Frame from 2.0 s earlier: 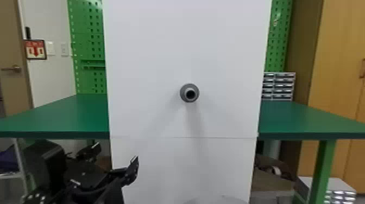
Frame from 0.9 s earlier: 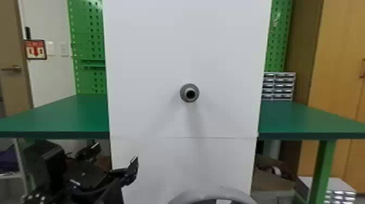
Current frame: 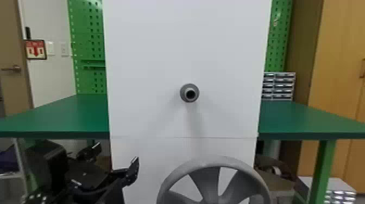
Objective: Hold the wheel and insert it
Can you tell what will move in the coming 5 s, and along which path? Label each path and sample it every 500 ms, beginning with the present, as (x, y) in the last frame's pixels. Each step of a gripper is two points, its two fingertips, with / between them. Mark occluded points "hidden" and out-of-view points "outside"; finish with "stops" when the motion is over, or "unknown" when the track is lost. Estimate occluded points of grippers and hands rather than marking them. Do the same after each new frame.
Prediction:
gray five-spoke wheel: (214, 203) (216, 198) (216, 186) (212, 176) (209, 165) (204, 153) (201, 140) (197, 128) (194, 119) (193, 109) (194, 100)
robot's left gripper: (103, 143)/(138, 156) (104, 143)/(139, 156) (105, 144)/(140, 157) (106, 143)/(141, 157) (106, 144)/(141, 157) (107, 145)/(142, 158) (109, 145)/(143, 159) (110, 145)/(145, 159) (111, 145)/(146, 159) stops
robot's right gripper: outside (262, 196)/(266, 197) (261, 185)/(265, 186) (256, 177)/(260, 177) (254, 167)/(258, 167) (248, 155)/(252, 155) (245, 141)/(249, 141) (242, 129)/(246, 129) (239, 119)/(243, 119) (238, 110)/(242, 110) (239, 101)/(243, 102)

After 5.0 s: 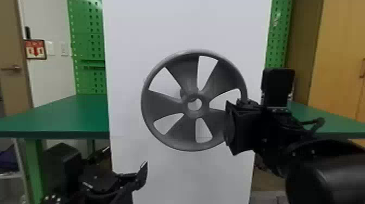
gray five-spoke wheel: (194, 100) (190, 95) (189, 89) (189, 89) (190, 89) (191, 91) (193, 91) (196, 91) (196, 92) (194, 94) (192, 94)
robot's right gripper: (239, 101)/(243, 102) (236, 94)/(240, 94) (235, 89)/(239, 89) (235, 89)/(239, 89) (235, 89)/(239, 89) (236, 89)/(240, 89) (237, 89)/(241, 89) (239, 90)/(243, 90) (237, 89)/(241, 89) (234, 92)/(238, 92) (231, 92)/(235, 92)

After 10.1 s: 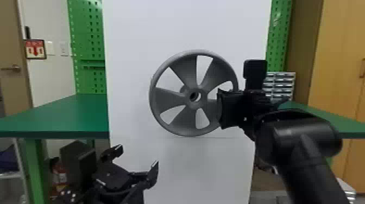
robot's left gripper: (125, 145)/(159, 160) (126, 144)/(160, 160) (128, 145)/(161, 160) (130, 144)/(163, 160) (133, 143)/(165, 159) (134, 142)/(167, 159) (136, 143)/(169, 160) (135, 145)/(168, 162) (134, 148)/(167, 165) (127, 149)/(160, 165) (117, 151)/(151, 165)
robot's right gripper: (232, 91)/(235, 91) (233, 90)/(237, 90) (231, 89)/(234, 89) (229, 91)/(232, 91) (228, 90)/(231, 90) (231, 89)/(234, 89) (232, 88)/(235, 88) (222, 90)/(237, 90) (212, 88)/(235, 89) (202, 86)/(226, 87) (196, 101)/(222, 101)

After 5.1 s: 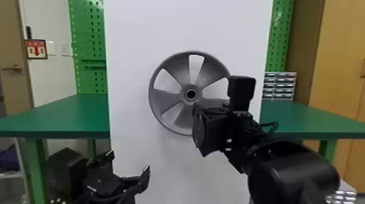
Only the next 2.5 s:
robot's left gripper: (117, 150)/(150, 165) (112, 152)/(146, 166) (104, 150)/(139, 163) (96, 150)/(131, 162) (93, 153)/(129, 165) (94, 162)/(129, 175)
robot's right gripper: (196, 103)/(221, 104) (195, 124)/(221, 123) (214, 148)/(241, 149) (235, 181)/(263, 182) outside outside

